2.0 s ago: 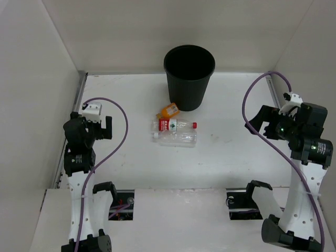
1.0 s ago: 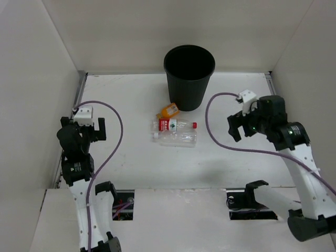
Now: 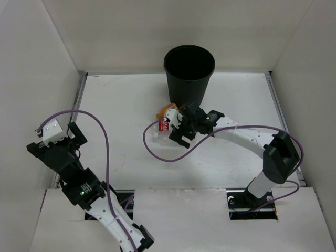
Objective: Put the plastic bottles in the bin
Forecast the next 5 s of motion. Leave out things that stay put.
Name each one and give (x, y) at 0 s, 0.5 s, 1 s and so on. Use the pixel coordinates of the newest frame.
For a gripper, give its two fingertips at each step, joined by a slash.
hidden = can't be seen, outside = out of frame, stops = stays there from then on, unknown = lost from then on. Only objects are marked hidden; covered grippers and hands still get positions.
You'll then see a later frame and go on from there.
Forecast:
clear bottle with white cap: (176, 139) (176, 139) (175, 139) (171, 136) (163, 78) (182, 58) (187, 65) hidden hidden hidden hidden
robot's left gripper: (45, 140)/(69, 127) (45, 140)/(70, 127) (45, 138)/(70, 127) (45, 138)/(70, 127) (48, 139)/(73, 129) (62, 137)/(86, 129) (71, 136)/(94, 131) (87, 130)/(108, 131) (141, 121)/(149, 138) (165, 109)/(166, 127) (171, 118)/(170, 134)
robot's right gripper: (180, 144)/(186, 128) (179, 147)/(184, 130) (181, 149)/(182, 132) (178, 149)/(178, 140) (156, 102)/(160, 90) (188, 61)/(196, 52) (187, 68)/(197, 59) (192, 61)/(208, 48) (260, 85)/(287, 74) (276, 124)/(308, 115) (283, 125)/(320, 119)

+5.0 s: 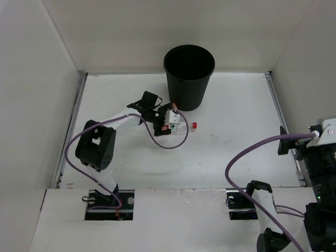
bottle with red label and cap: (174, 125) (179, 125) (186, 104) (192, 46) (197, 57) (193, 71) stops
robot's left gripper: (171, 118)/(170, 134) (176, 126)/(175, 131) (187, 115)/(187, 125) (188, 44)/(193, 53) (193, 44)/(203, 55) (174, 25)/(191, 39) (39, 48)/(76, 50) (27, 99)/(64, 96) (41, 104)/(74, 103) (43, 105)/(76, 105) (43, 106)/(75, 106)
robot's right gripper: (283, 125)/(320, 119) (271, 122)/(308, 115) (271, 111)/(302, 105) (270, 108)/(300, 102) (275, 113)/(307, 109) (250, 104)/(273, 91) (186, 130)/(189, 109) (166, 140)/(161, 122) (166, 125)/(159, 111) (176, 122)/(167, 108) (173, 121)/(167, 109)

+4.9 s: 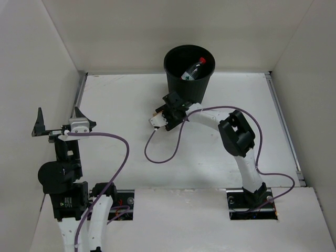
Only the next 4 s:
small orange bottle: (165, 112) (150, 110) (159, 54) (188, 48) (180, 71) stops
robot's left gripper: (42, 106)/(75, 106) (48, 107)/(79, 107) (49, 108)/(80, 107) (54, 108)/(85, 108) (62, 108)/(91, 110) (77, 103)/(103, 107) (93, 99)/(116, 107) (95, 98)/(118, 107) (96, 98)/(118, 107)
robot's right gripper: (173, 121)/(167, 109) (160, 121)/(155, 108) (164, 67)/(166, 49) (190, 61)/(195, 45) (187, 63)/(194, 43) (207, 51)/(228, 35) (249, 95)/(275, 88) (260, 134)/(285, 132) (257, 145)/(281, 146)

